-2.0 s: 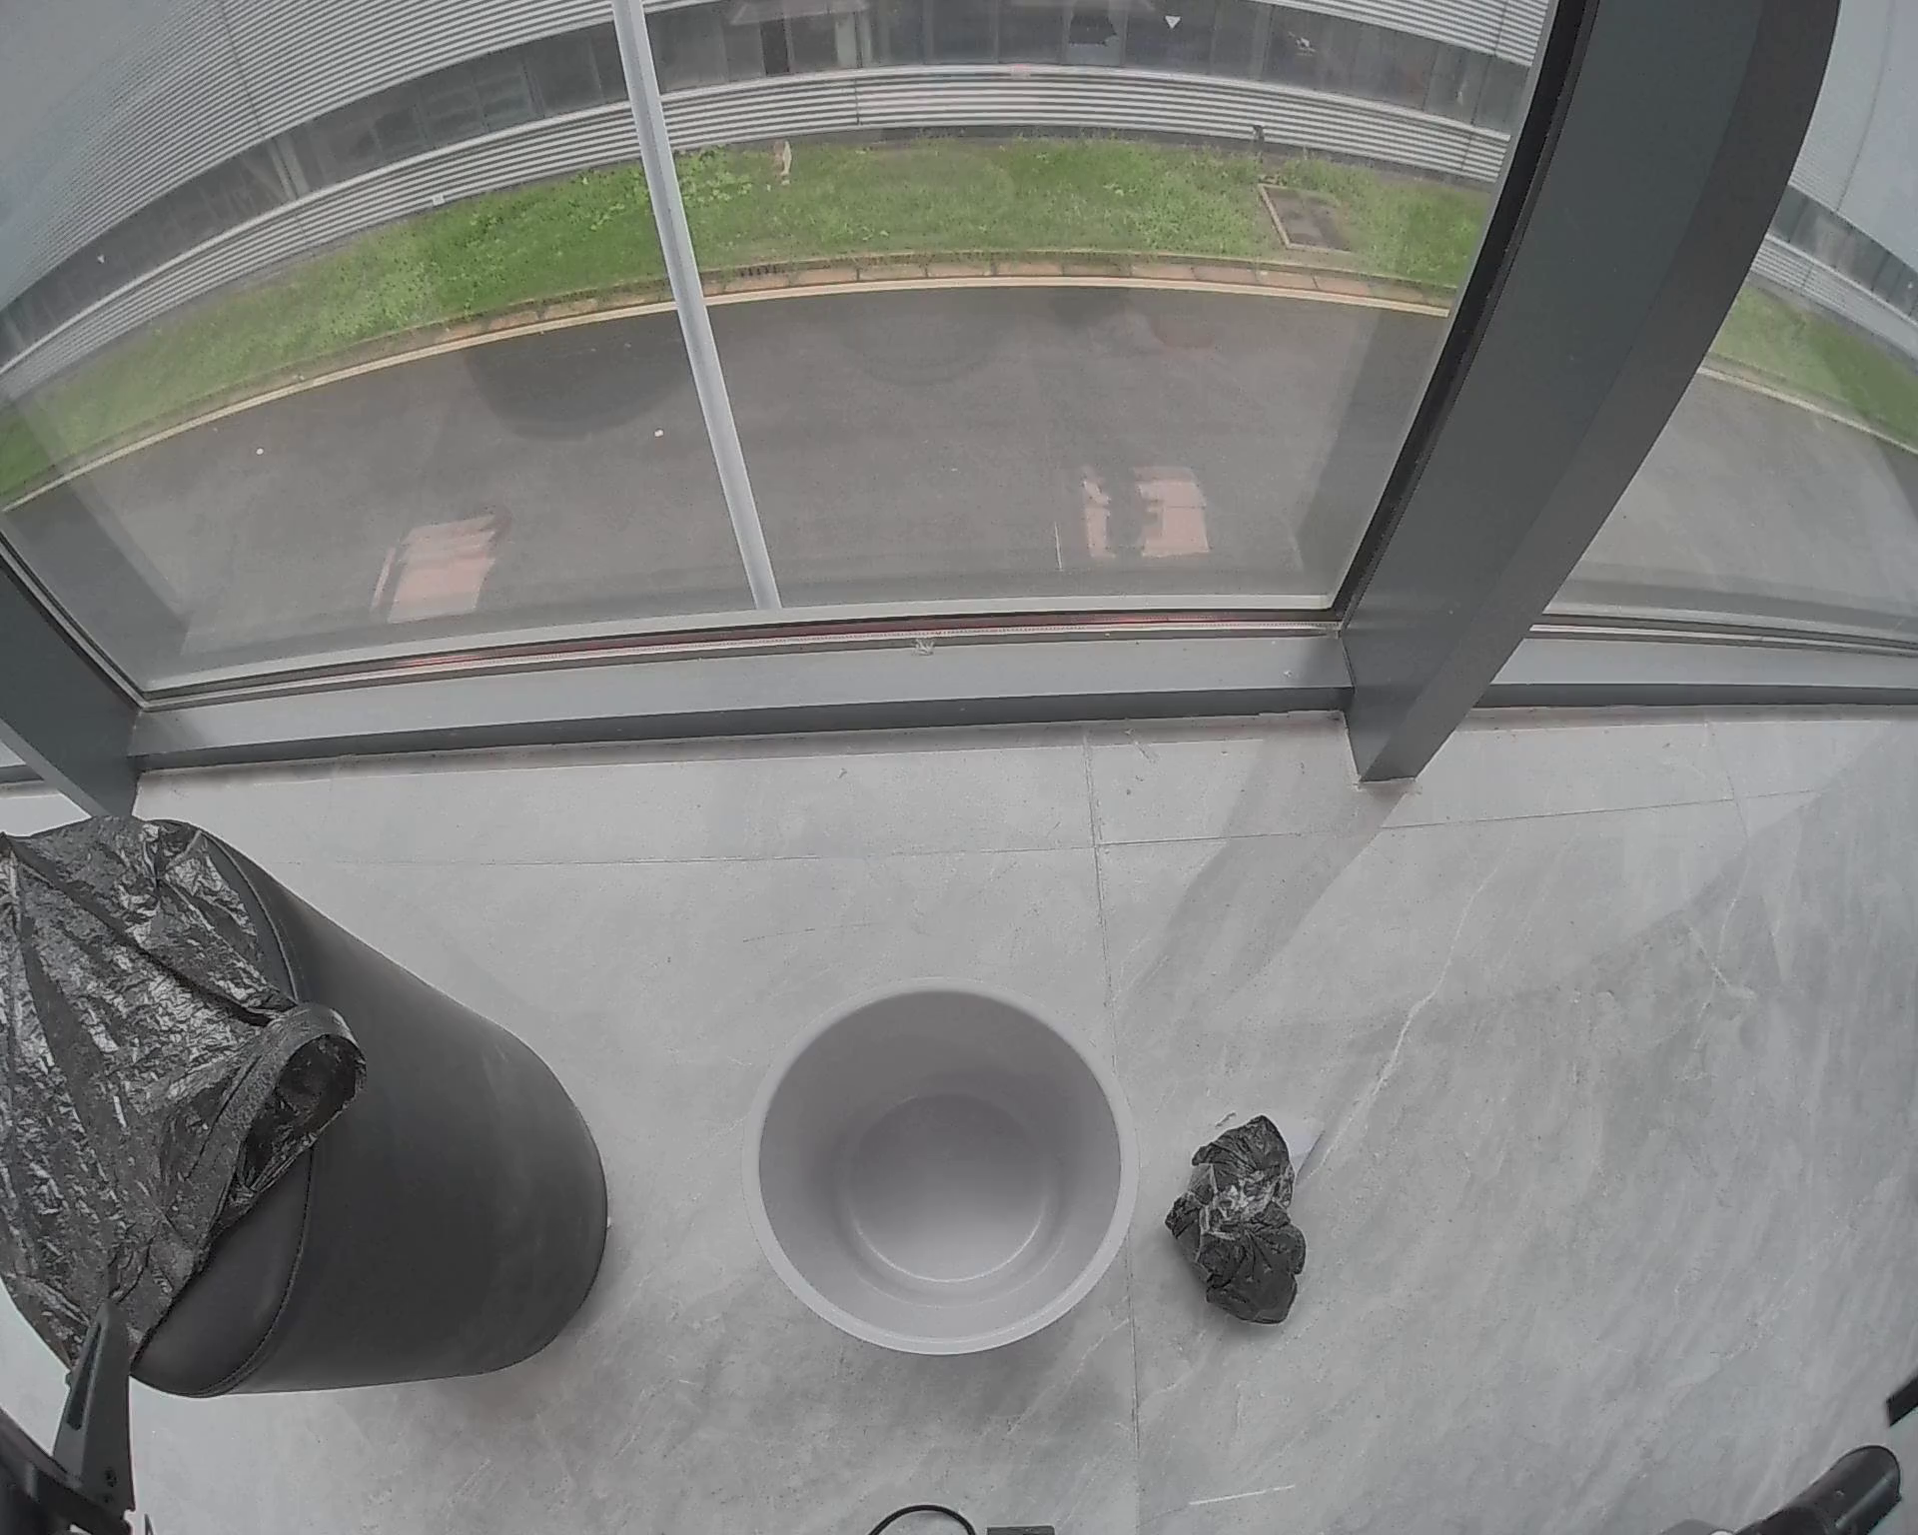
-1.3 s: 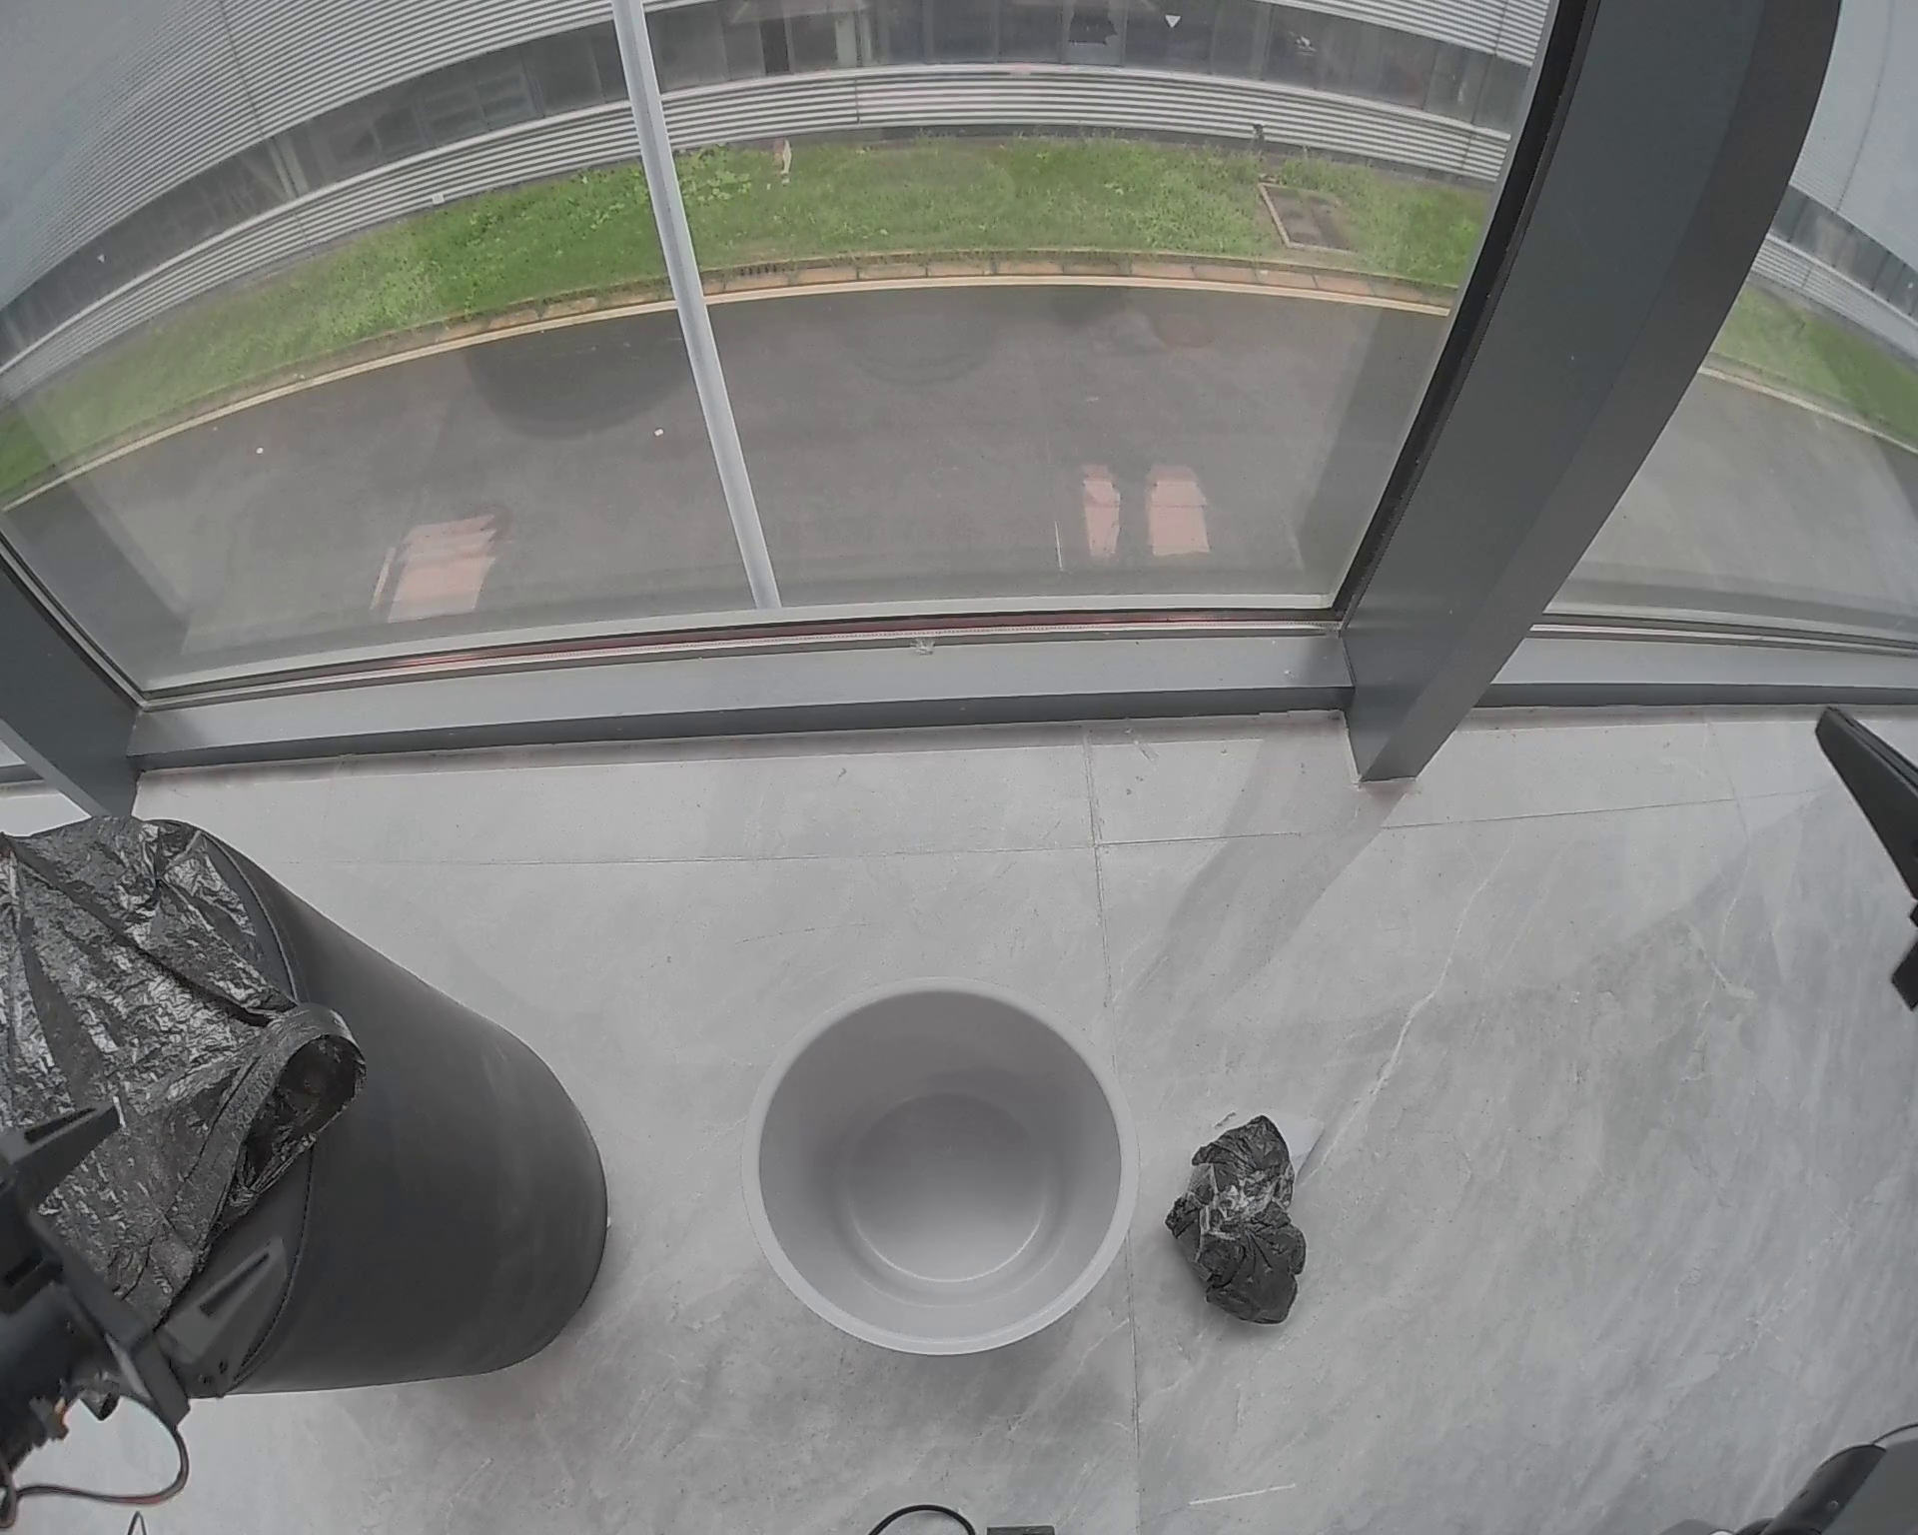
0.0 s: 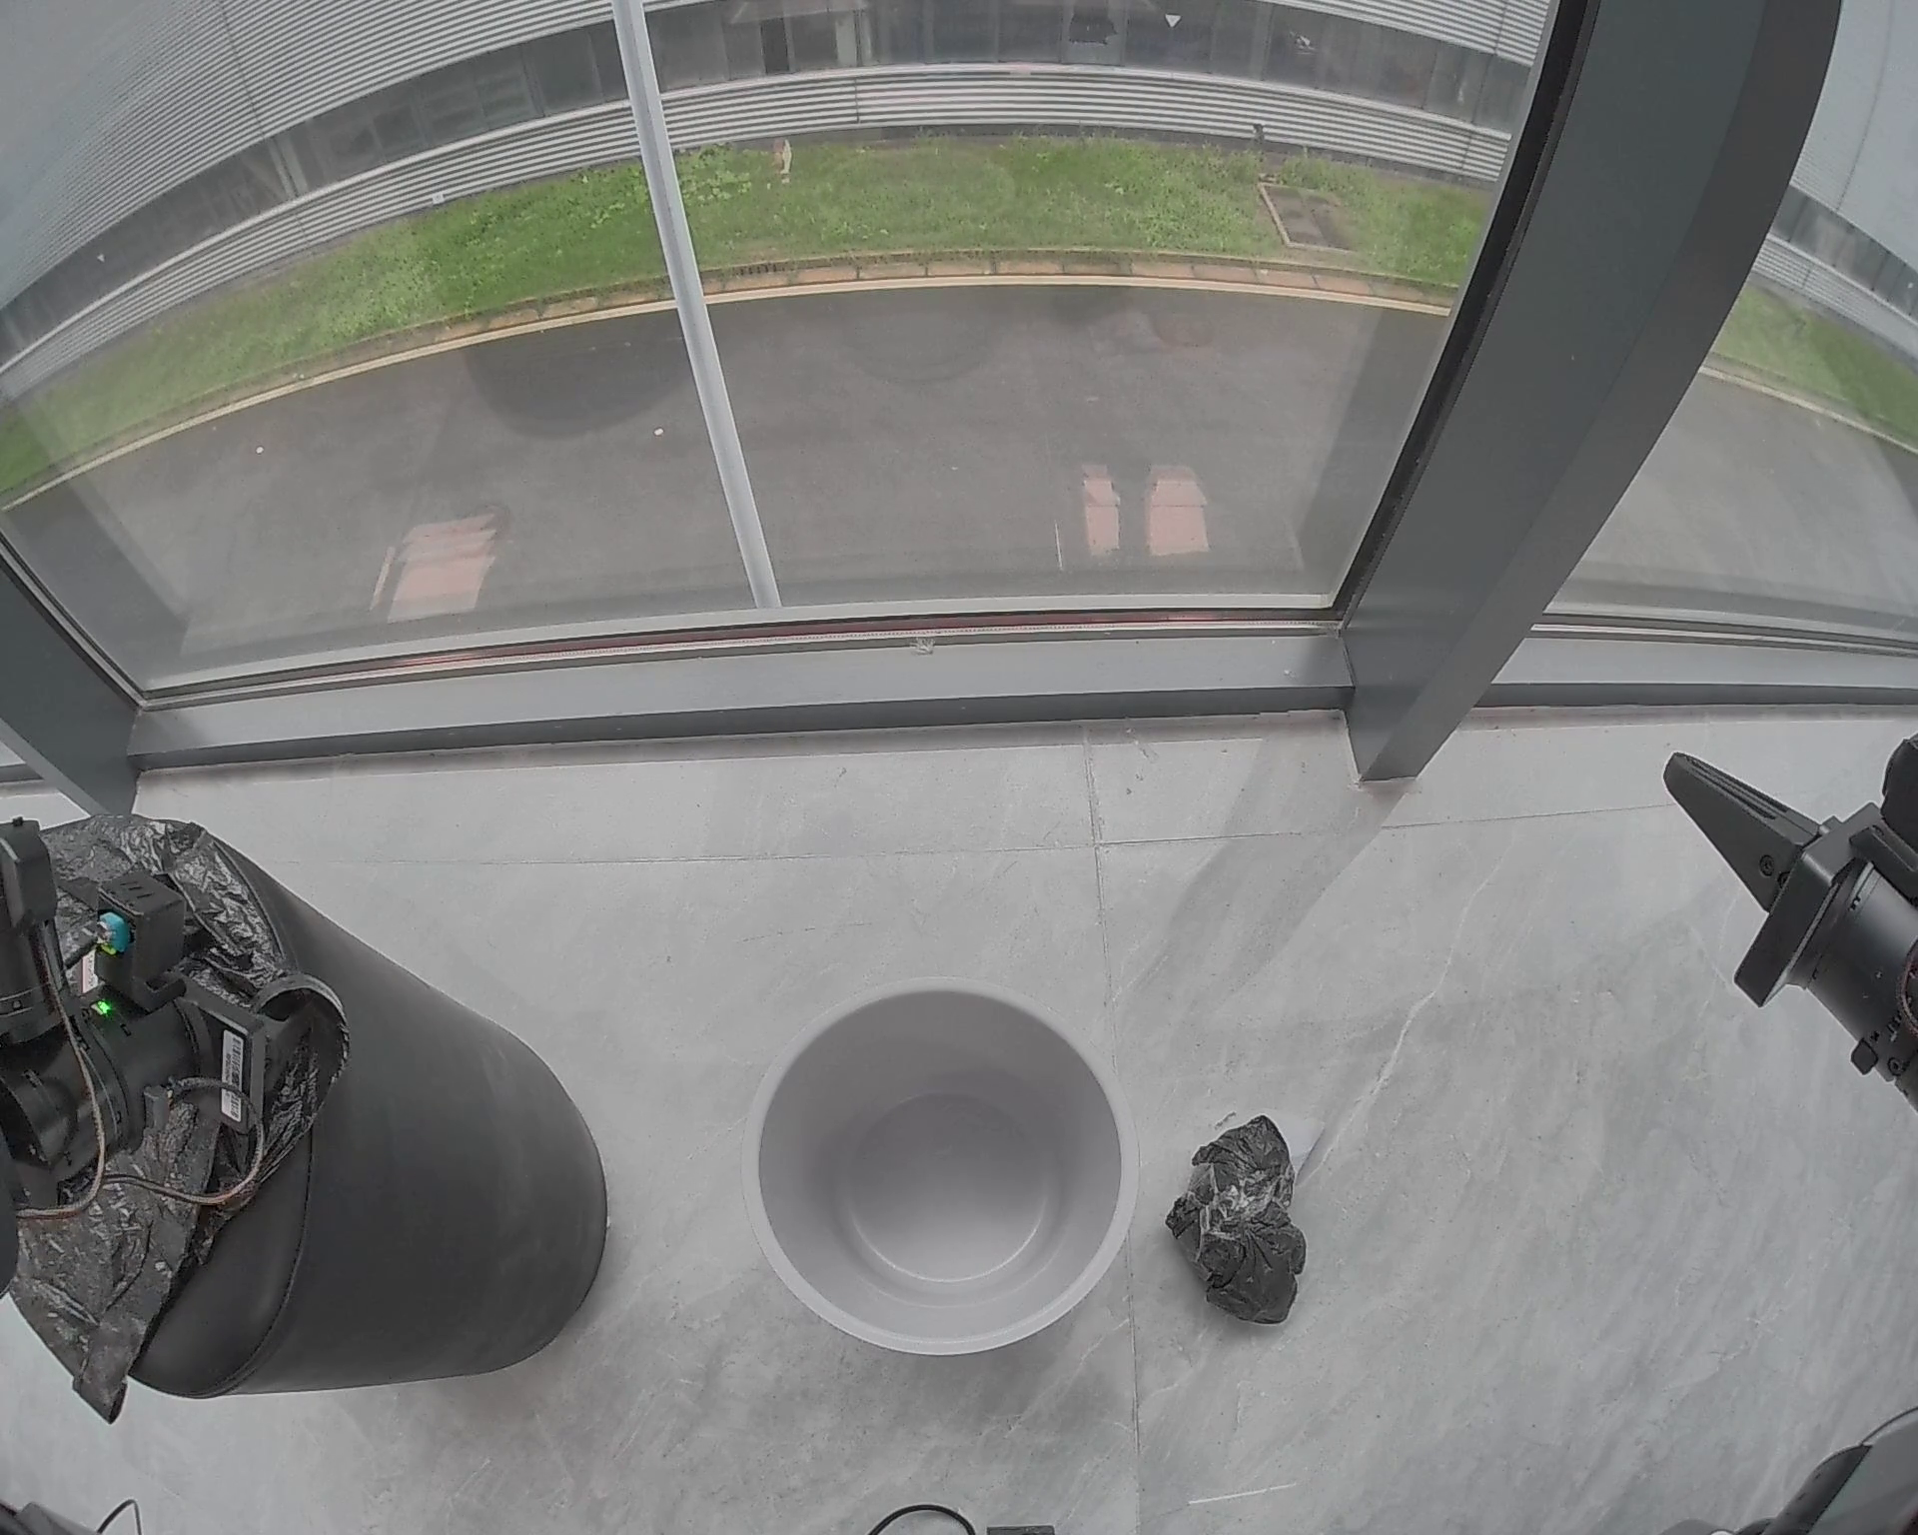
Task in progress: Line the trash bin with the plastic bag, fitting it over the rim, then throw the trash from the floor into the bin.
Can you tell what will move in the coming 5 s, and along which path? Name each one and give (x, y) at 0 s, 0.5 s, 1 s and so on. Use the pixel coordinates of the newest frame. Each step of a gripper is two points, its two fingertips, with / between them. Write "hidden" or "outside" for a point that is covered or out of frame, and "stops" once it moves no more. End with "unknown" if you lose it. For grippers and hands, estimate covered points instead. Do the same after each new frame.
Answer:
black plastic bag: (138, 1073) (136, 1068) (136, 1062) (150, 1007) (180, 880) (337, 722) (454, 618) (462, 600) (449, 600) (437, 600) (447, 637)
robot's left gripper: (206, 944)/(309, 1001) (265, 948)/(272, 951) (206, 804)/(211, 800) (165, 790)/(170, 787) (166, 507)/(170, 500) (332, 333)/(336, 320) (364, 256)/(369, 242) (363, 251)/(367, 237) (359, 257)/(363, 243) stops
robot's right gripper: (1678, 766)/(1682, 765) (1675, 780)/(1678, 779) (1664, 803)/(1668, 802) (1616, 844)/(1620, 842) (1307, 741)/(1314, 738) (791, 921)/(801, 917) (631, 1087)/(789, 992) (558, 1102)/(774, 985) (577, 982)/(778, 890) (657, 965)/(696, 946) (685, 987)/(693, 982)

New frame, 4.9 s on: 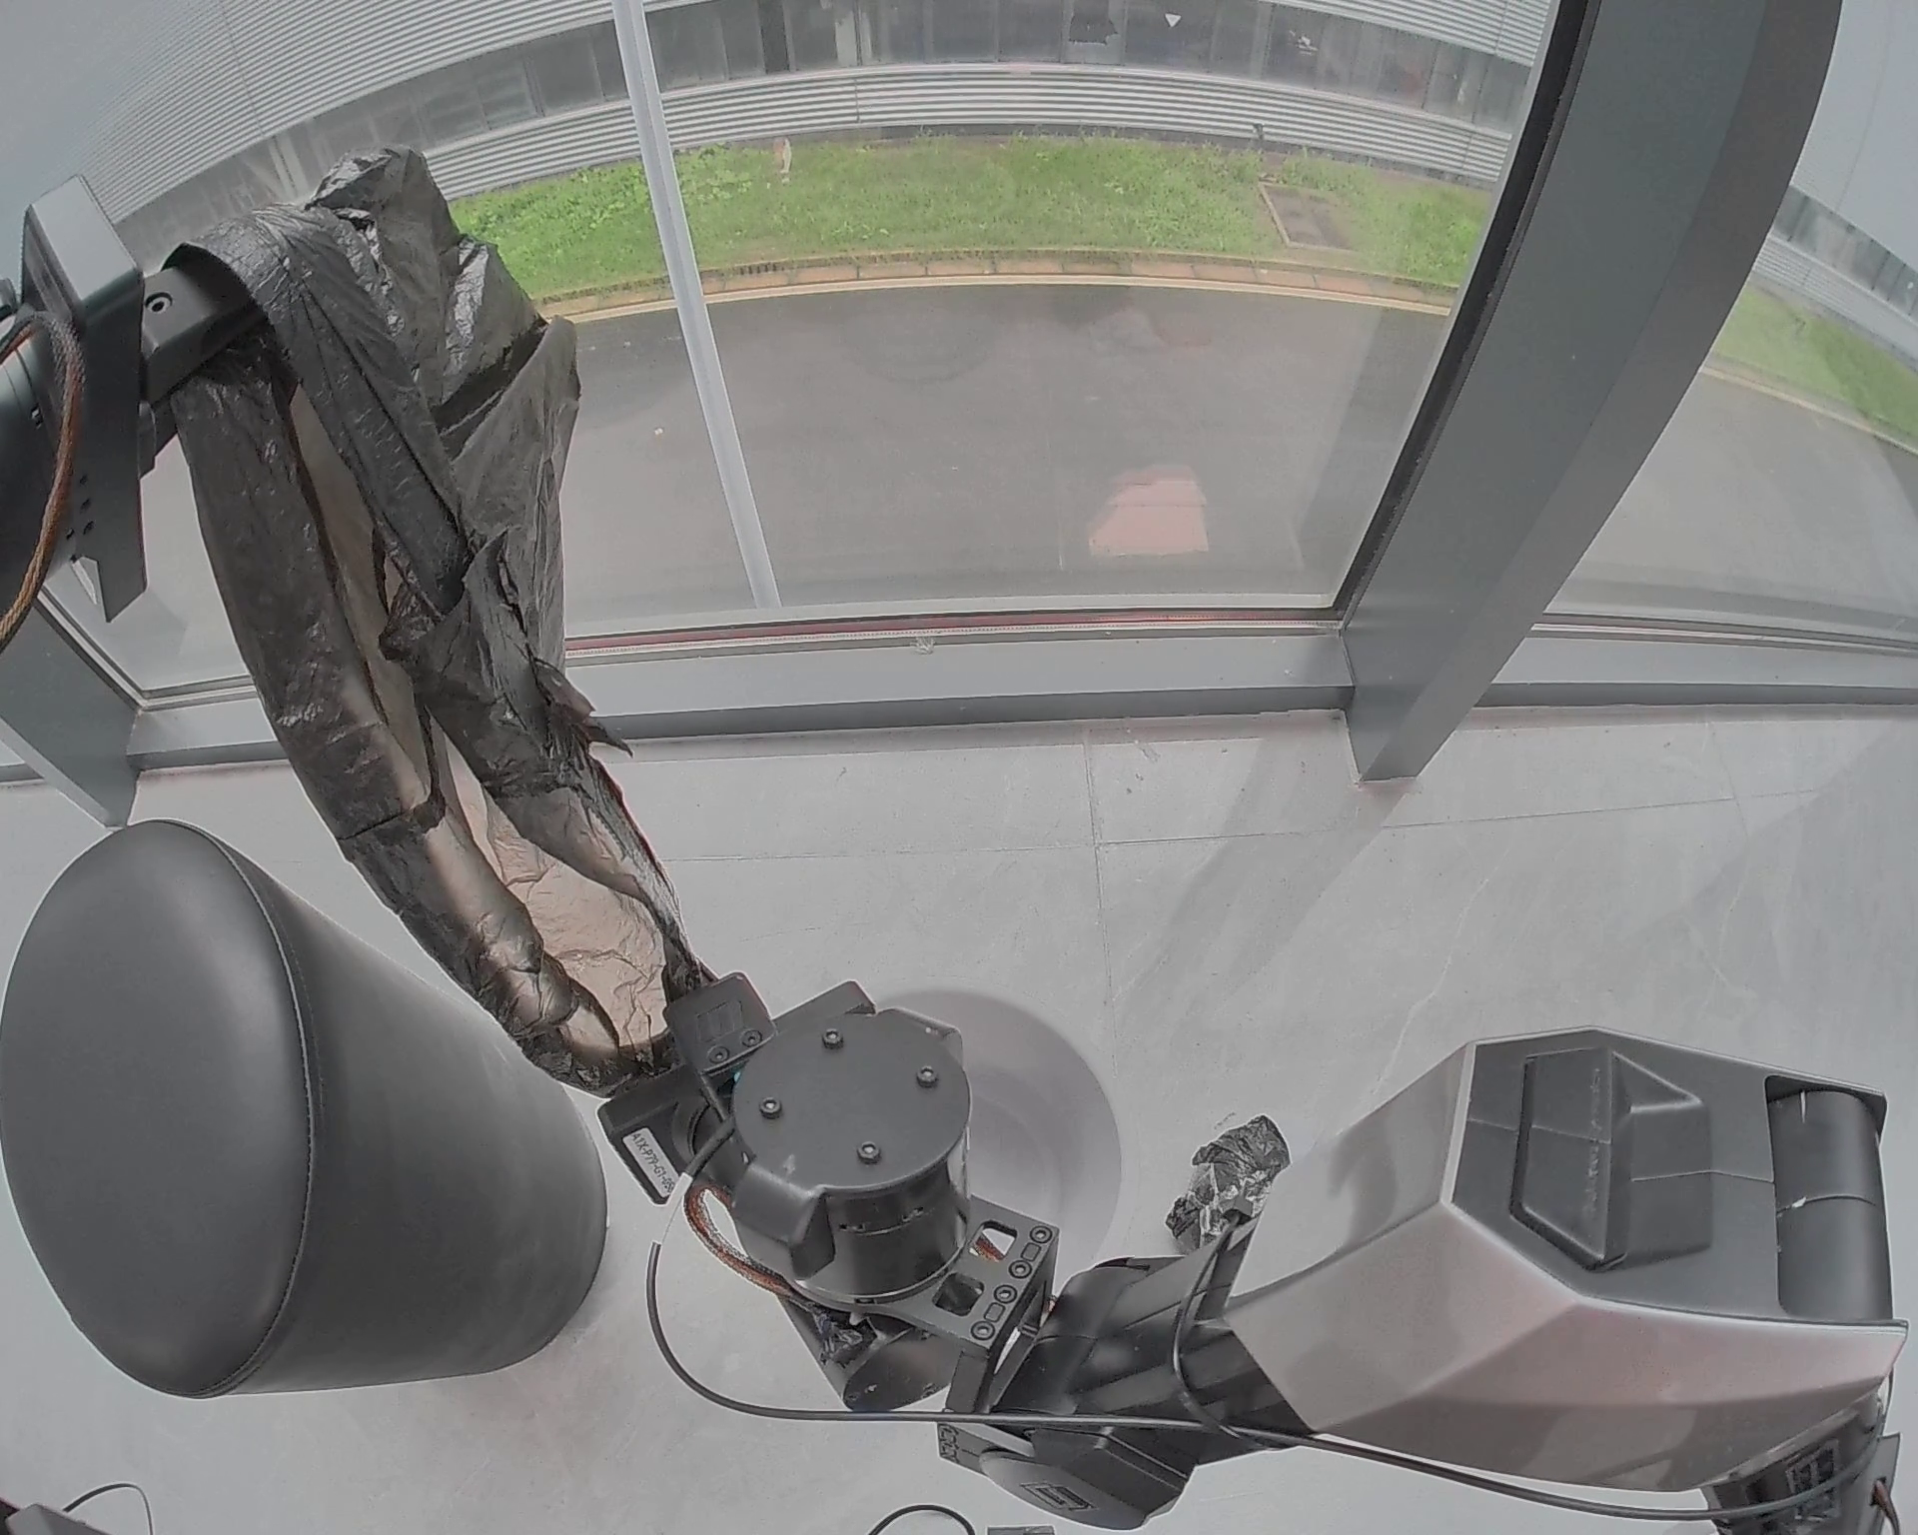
black plastic bag: (432, 606) (509, 764) (670, 1054) (767, 1223) (824, 1259) (873, 1230) (890, 1187) (880, 1159) (871, 1159) (896, 1186) (923, 1200)
robot's left gripper: (352, 266)/(356, 251) (396, 407)/(400, 395) (523, 783)/(528, 776) (629, 1056)/(635, 1053) (721, 1089)/(728, 1086) (825, 1073)/(832, 1070) (849, 1043)/(855, 1040) (843, 1023)/(850, 1020) (836, 1019)/(843, 1016) (859, 1070)/(865, 1066) (842, 1083)/(849, 1079)
robot's right gripper: (675, 969)/(683, 966) (785, 1123)/(792, 1117) (919, 1365)/(925, 1358) (951, 1509)/(956, 1501) (943, 1499)/(948, 1492) (954, 1338)/(960, 1333) (969, 1211)/(974, 1208) (940, 1146)/(946, 1143) (942, 1153)/(947, 1150) (1047, 1226)/(1052, 1223) (1094, 1249)/(1100, 1246)

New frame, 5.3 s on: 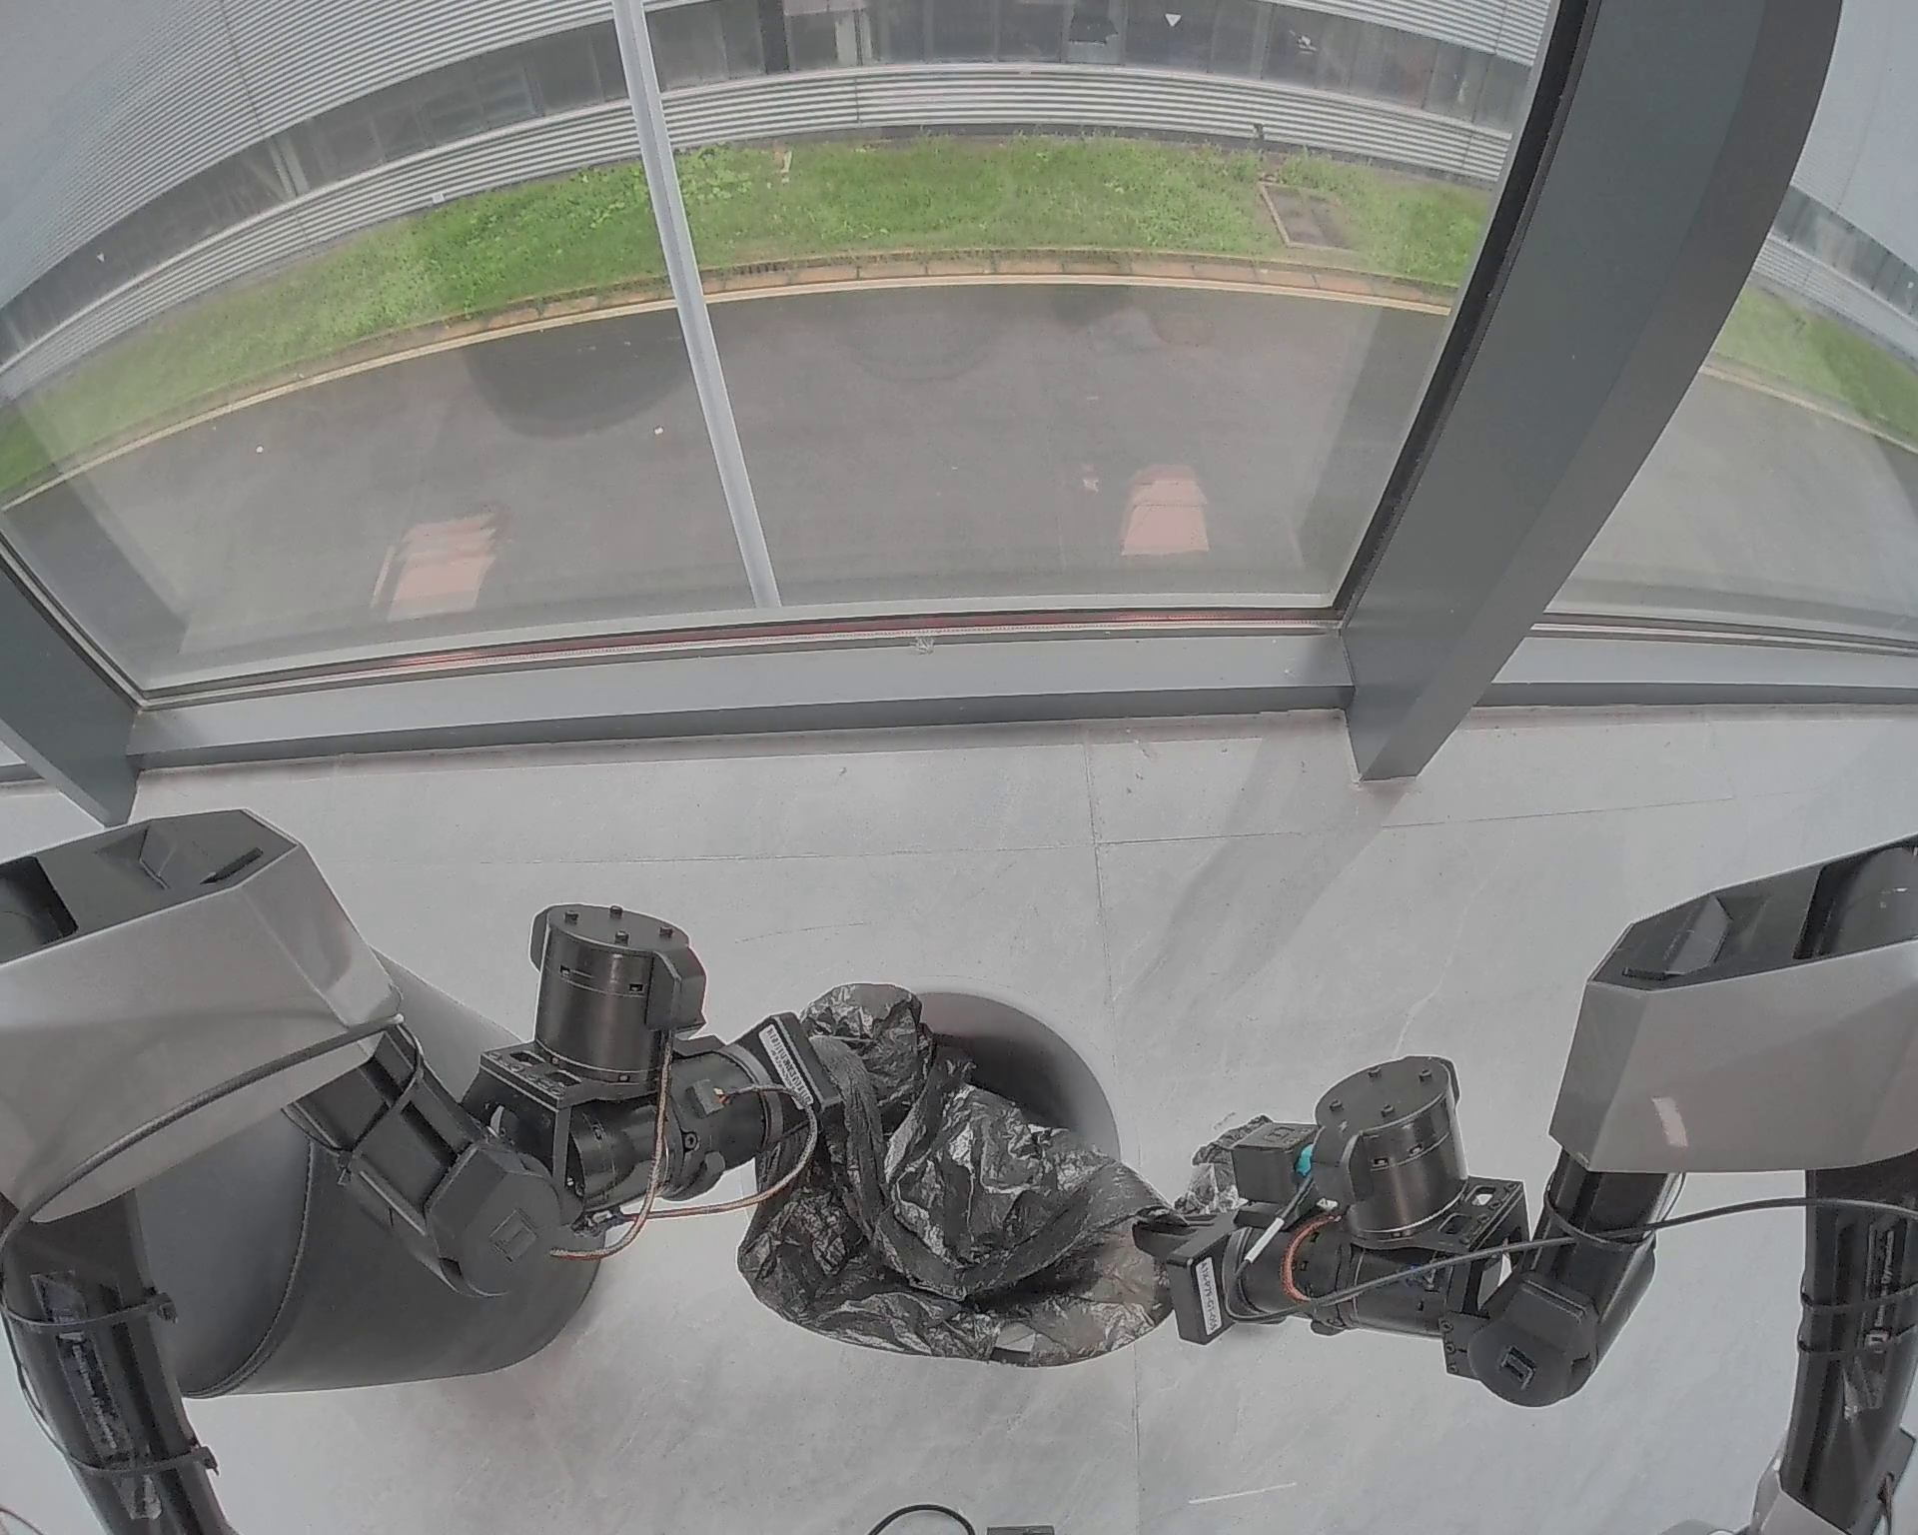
black plastic bag: (932, 1193) (938, 1187) (941, 1189) (940, 1196) (936, 1196) (935, 1196) (933, 1195) (929, 1192) (927, 1187) (934, 1170) (938, 1153)
robot's left gripper: (837, 1084)/(843, 1080) (833, 1077)/(840, 1074) (830, 1074)/(837, 1070) (822, 1090)/(828, 1087) (819, 1088)/(825, 1084) (813, 1088)/(819, 1084) (815, 1084)/(821, 1079) (813, 1082)/(819, 1078) (788, 1060)/(794, 1056) (765, 1056)/(771, 1052) (769, 1059)/(774, 1055)
robot's right gripper: (1138, 1232)/(1143, 1229) (1163, 1218)/(1168, 1215) (1131, 1252)/(1217, 1202) (1117, 1268)/(1236, 1196) (978, 1256)/(1111, 1159) (849, 1280)/(981, 1179) (826, 1290)/(958, 1191) (881, 1209)/(1020, 1124) (946, 1114)/(1096, 1040) (1016, 1020)/(1167, 962) (1034, 968)/(1185, 917)

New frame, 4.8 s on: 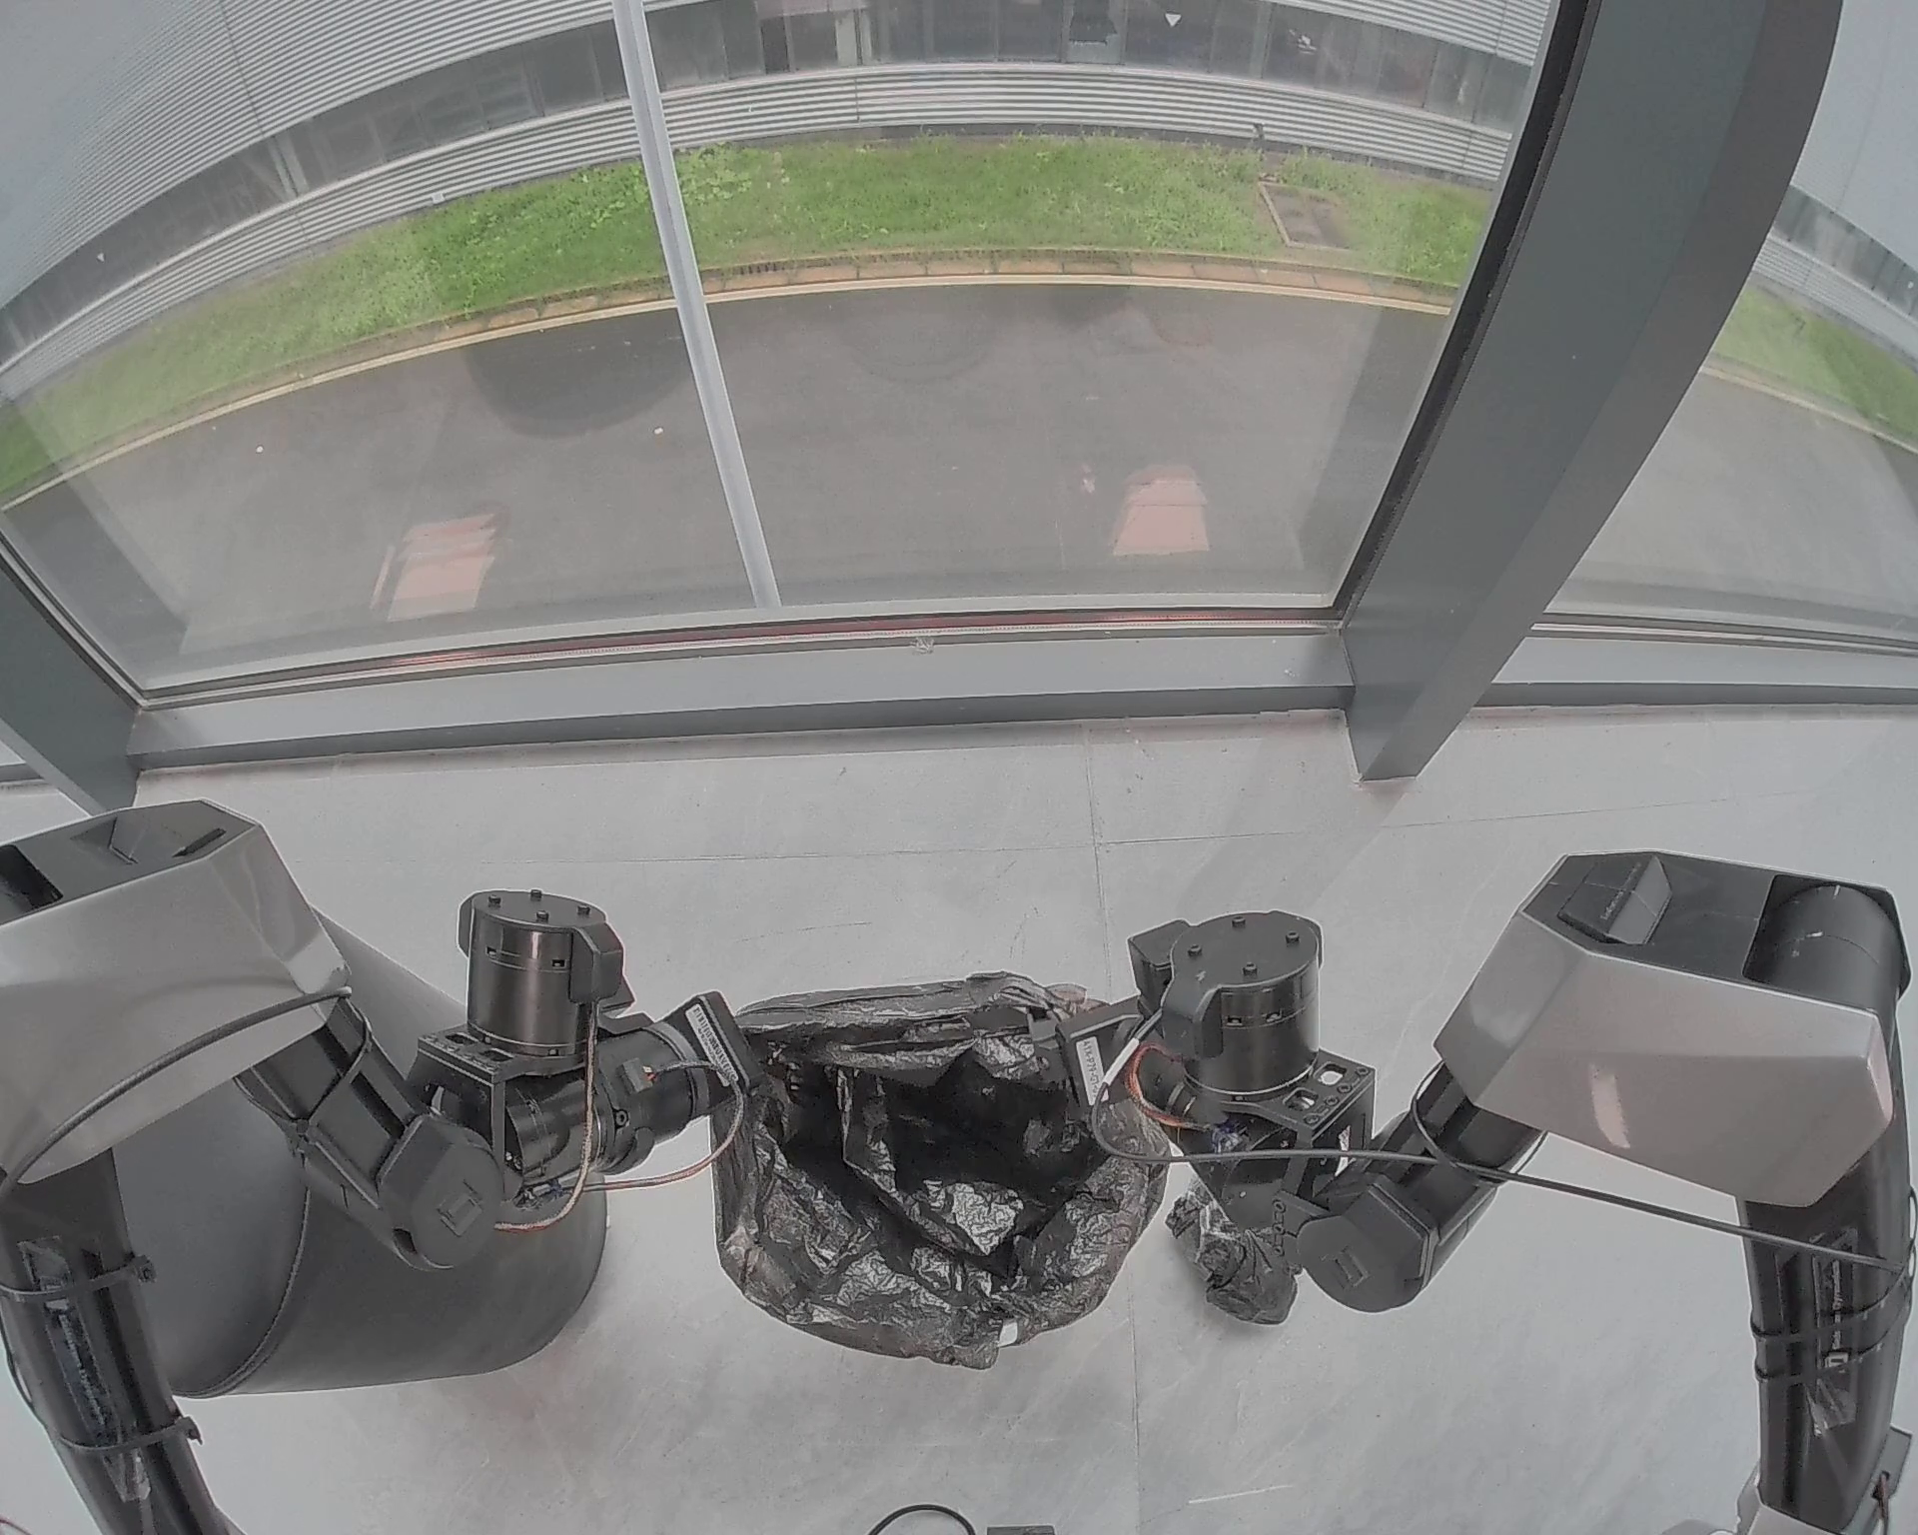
robot's left gripper: (762, 1057)/(767, 1053) (785, 1036)/(791, 1032) (764, 1024)/(769, 1021) (759, 1027)/(763, 1024) (770, 1036)/(775, 1033) (773, 1055)/(778, 1052) (732, 1082)/(820, 1027) (737, 1073)/(833, 1013) (725, 1081)/(822, 1020) (722, 1082)/(821, 1025) (661, 1085)/(761, 1026)
robot's right gripper: (1038, 990)/(1188, 937) (1017, 952)/(1167, 902) (988, 927)/(1136, 881) (975, 915)/(1120, 871) (974, 920)/(1117, 878) (974, 919)/(1117, 877) (971, 919)/(1115, 878) (968, 930)/(1116, 881) (981, 927)/(1132, 865) (922, 939)/(1071, 873) (914, 955)/(1062, 890)

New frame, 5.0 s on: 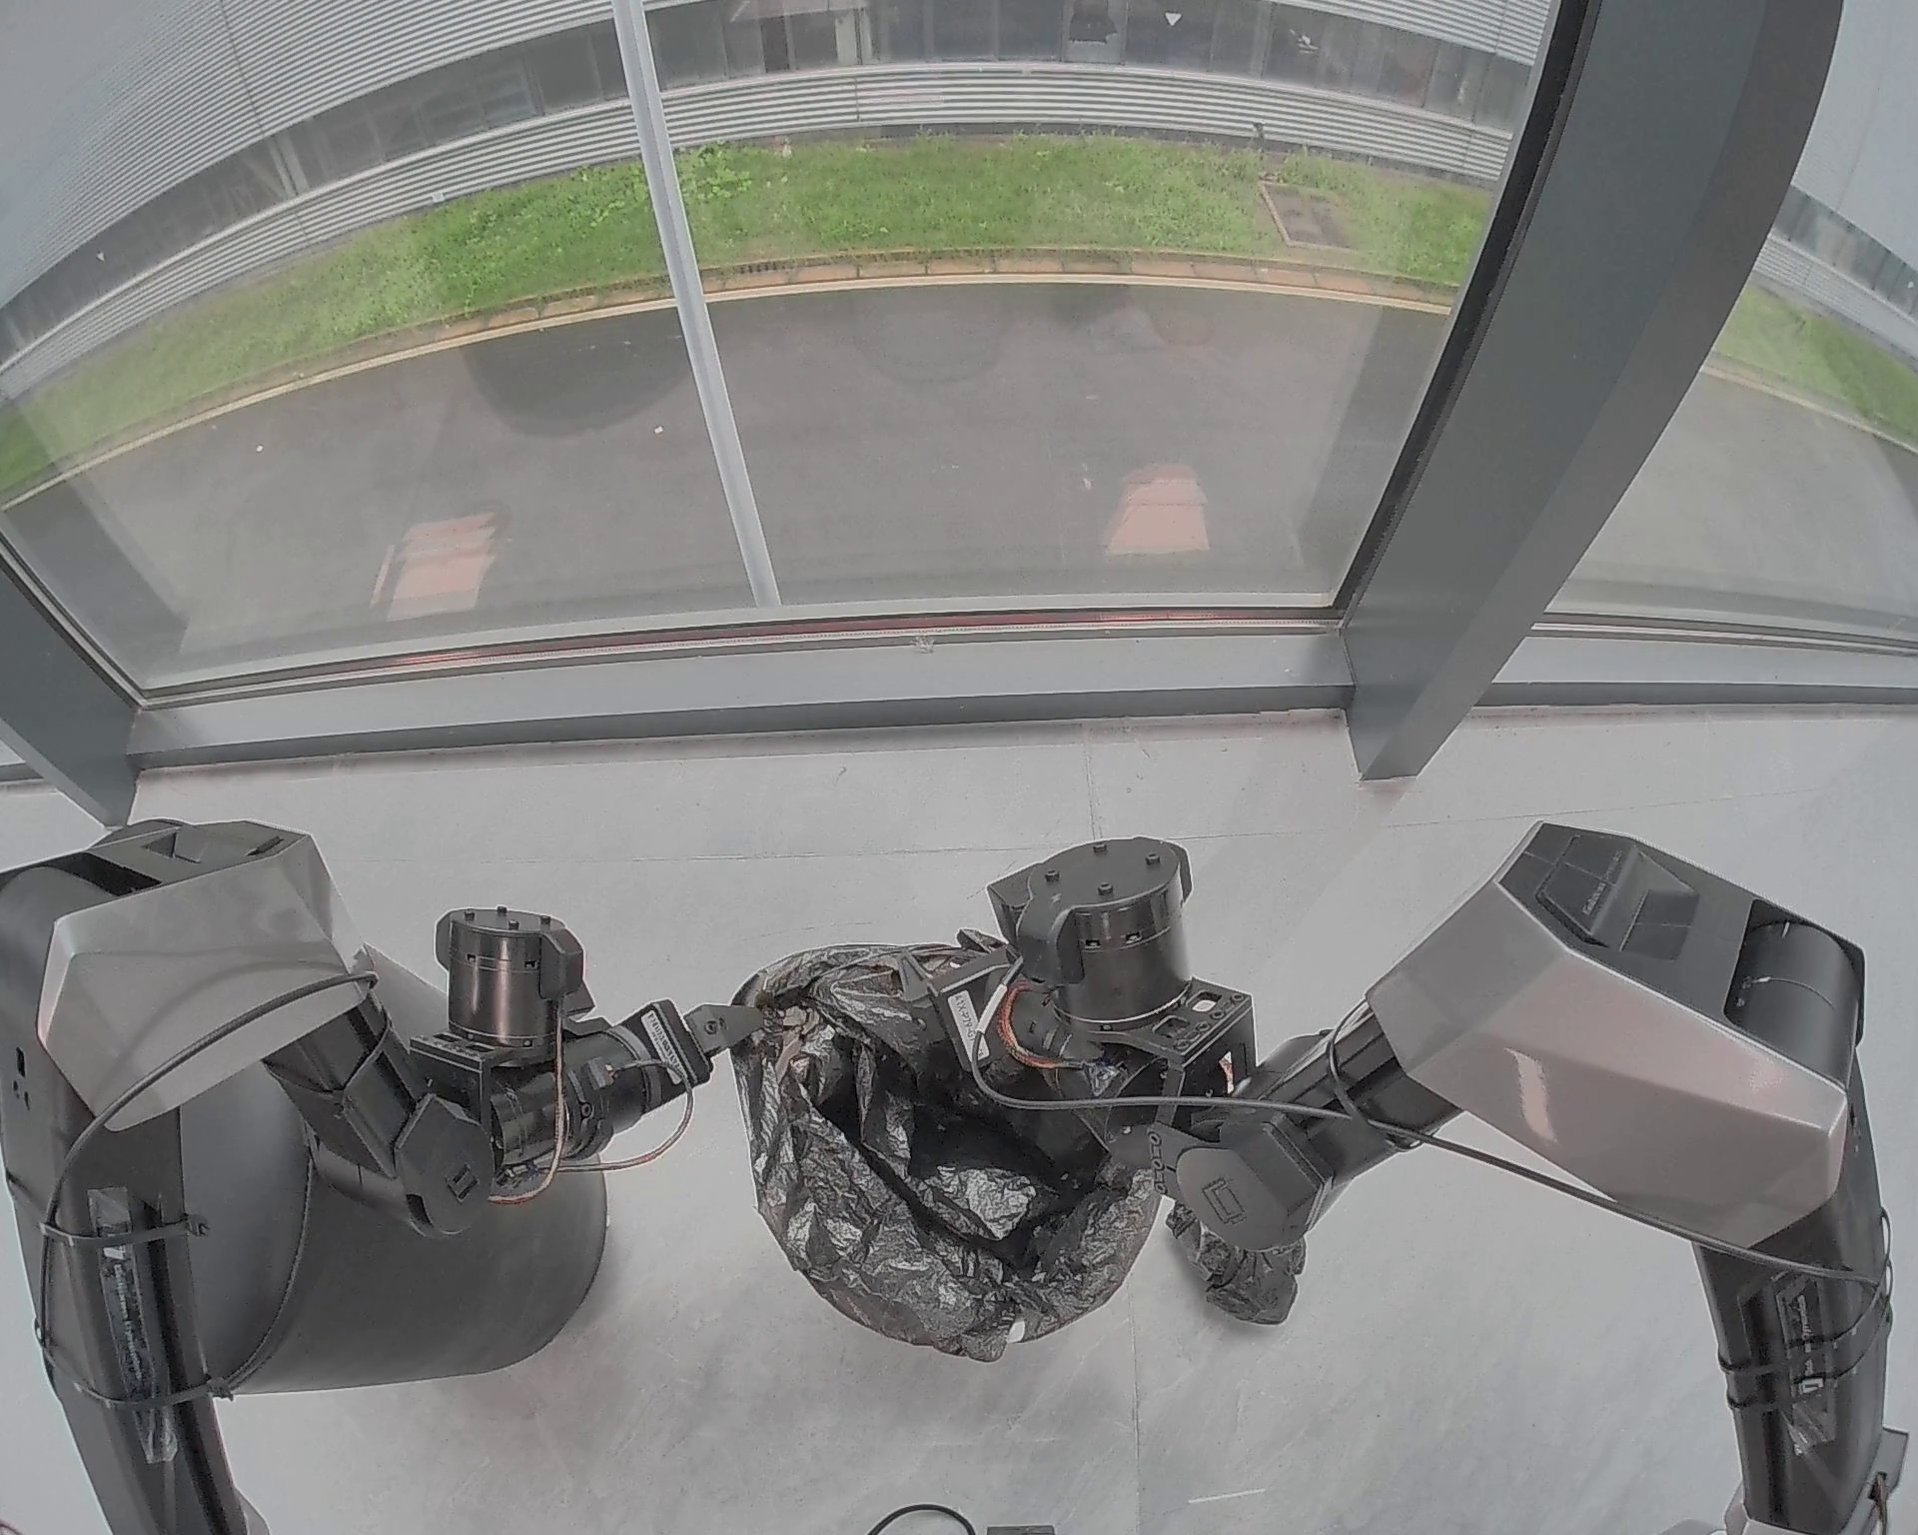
robot's left gripper: (661, 1085)/(761, 1026) (669, 1111)/(771, 1061) (666, 1138)/(776, 1104) (652, 1134)/(766, 1097) (647, 1144)/(770, 1102) (664, 1133)/(792, 1110) (673, 1163)/(807, 1161) (699, 1178)/(836, 1184) (705, 1207)/(847, 1234) (698, 1196)/(837, 1239) (710, 1188)/(845, 1236)
robot's right gripper: (914, 955)/(1062, 890) (917, 957)/(1064, 893) (916, 955)/(1064, 891) (918, 952)/(1068, 887) (1018, 1042)/(1162, 970) (1087, 1054)/(1225, 987) (1091, 1070)/(1222, 1009) (1083, 1061)/(1219, 1004) (1070, 936)/(1227, 902) (1087, 901)/(1246, 871) (1086, 902)/(1245, 871)

